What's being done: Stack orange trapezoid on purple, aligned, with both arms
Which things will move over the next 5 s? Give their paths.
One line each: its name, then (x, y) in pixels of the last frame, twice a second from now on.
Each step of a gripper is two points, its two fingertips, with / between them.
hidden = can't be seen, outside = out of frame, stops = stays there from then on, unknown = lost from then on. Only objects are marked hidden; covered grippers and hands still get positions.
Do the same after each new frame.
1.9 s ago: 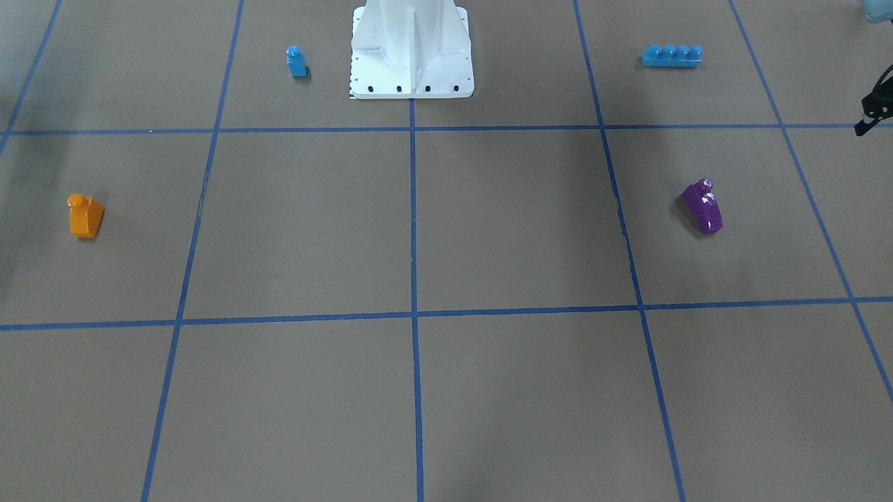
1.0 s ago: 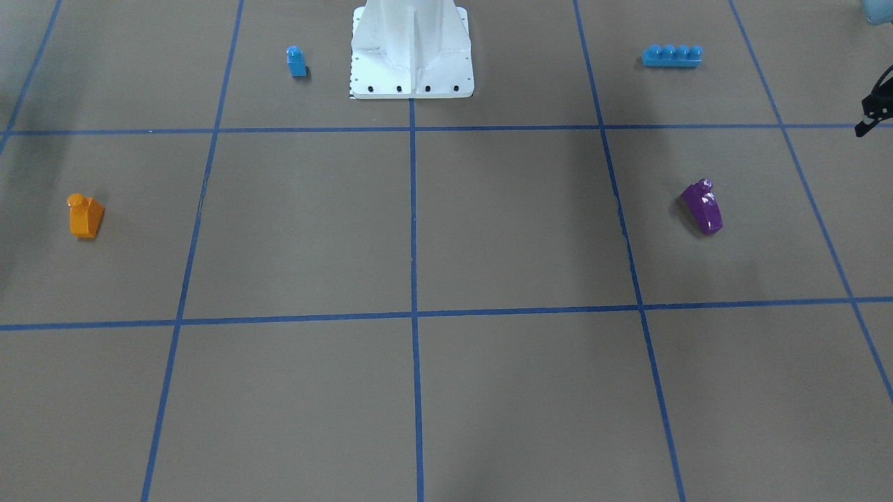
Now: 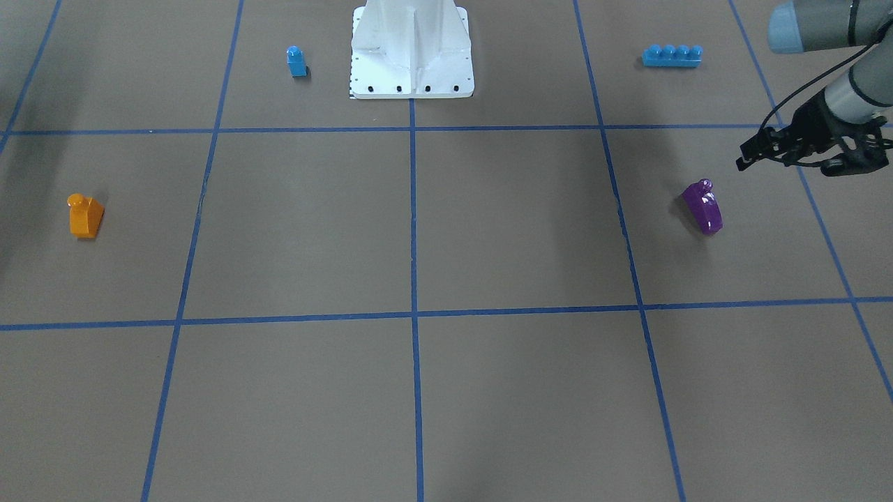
purple trapezoid block: (702, 206) (702, 206) (702, 206) (666, 204) (581, 200) (498, 197) (442, 215) (408, 227) stops
robot's left gripper: (786, 164)/(743, 167) (721, 181)/(680, 189) (716, 192)/(680, 200) (698, 197)/(683, 200) (626, 195)/(610, 197) (500, 186)/(482, 187) (423, 207)/(405, 208) (417, 219)/(400, 220) stops

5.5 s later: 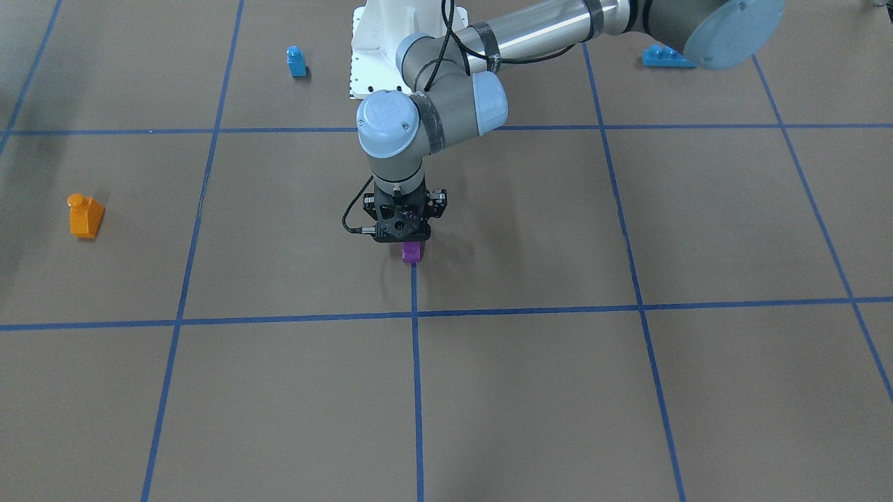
orange trapezoid block: (85, 216) (85, 216) (85, 216) (85, 216) (85, 216) (85, 216) (90, 217) (110, 220) (130, 223) (236, 220) (356, 213)
robot's left gripper: (422, 224)/(400, 225) (427, 217)/(380, 219) (437, 194)/(385, 196) (440, 190)/(387, 192) (441, 190)/(388, 192) (442, 189)/(389, 192) (442, 189)/(389, 192) (442, 189)/(389, 192) (497, 185)/(445, 185) (585, 179)/(534, 175) (635, 175)/(584, 169)
robot's right gripper: outside outside (14, 188)/outside (62, 193)/(16, 199) (80, 198)/(33, 203) (97, 200)/(50, 206) (109, 211)/(65, 217) (100, 213)/(83, 215) (125, 212)/(107, 214) (240, 220)/(219, 223) (379, 212)/(360, 213)

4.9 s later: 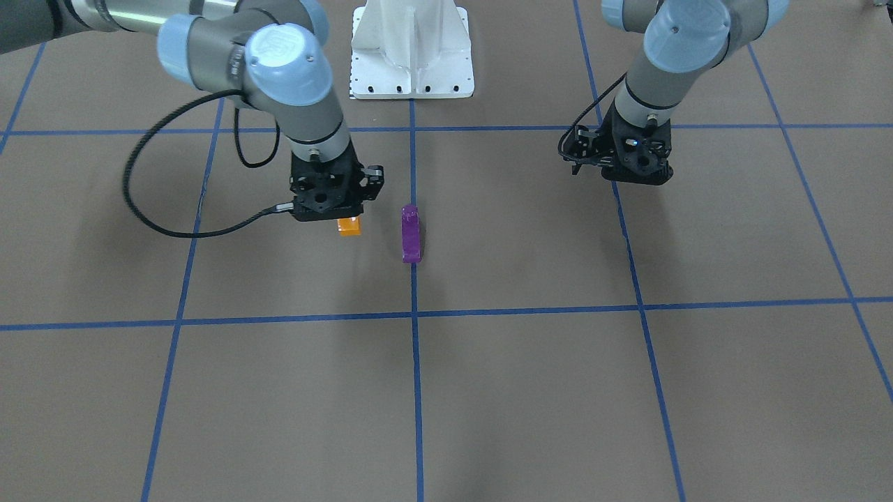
orange trapezoid block: (347, 215) (383, 207) (410, 204) (414, 212) (415, 216) stops
robot's right gripper: (357, 213)/(337, 215) (407, 204)/(389, 206) (422, 205)/(404, 206) (421, 213)/(403, 214) (429, 221)/(411, 222) (425, 223)/(407, 224) (424, 216)/(405, 217) (423, 219)/(404, 220) stops

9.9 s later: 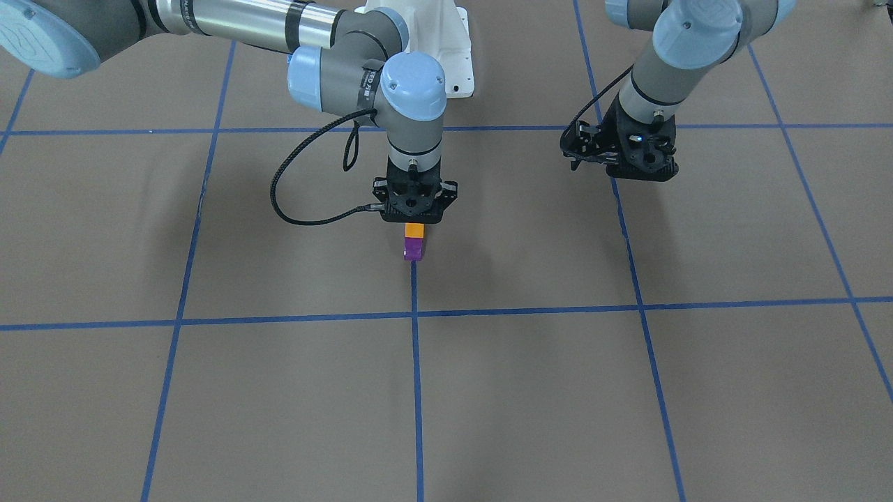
robot's left gripper: (627, 171)/(576, 167) (626, 171)/(575, 166) (624, 171)/(572, 166) (622, 171)/(571, 165) (618, 169)/(566, 164) (613, 167)/(561, 162) (613, 166)/(561, 162) (613, 166)/(560, 162) (613, 166)/(561, 162) (617, 167)/(564, 162) (667, 169)/(611, 162)
robot's right gripper: (426, 224)/(408, 223) (427, 223)/(409, 222) (427, 224)/(410, 223) (427, 227)/(410, 225) (428, 228)/(411, 225) (427, 231)/(409, 228) (426, 232)/(409, 229) (430, 233)/(404, 228) (445, 229)/(397, 219) (432, 209)/(381, 199) (339, 207)/(281, 201)

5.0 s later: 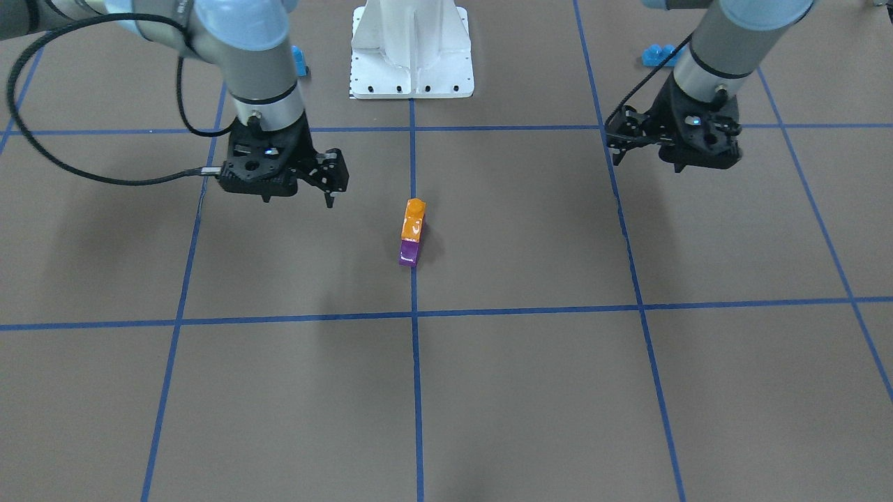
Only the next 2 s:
robot's left gripper: (673, 169)/(617, 162) (798, 172)/(738, 161) outside/(868, 166) outside outside
robot's right gripper: (332, 207)/(274, 202) (160, 220)/(94, 222) outside outside outside

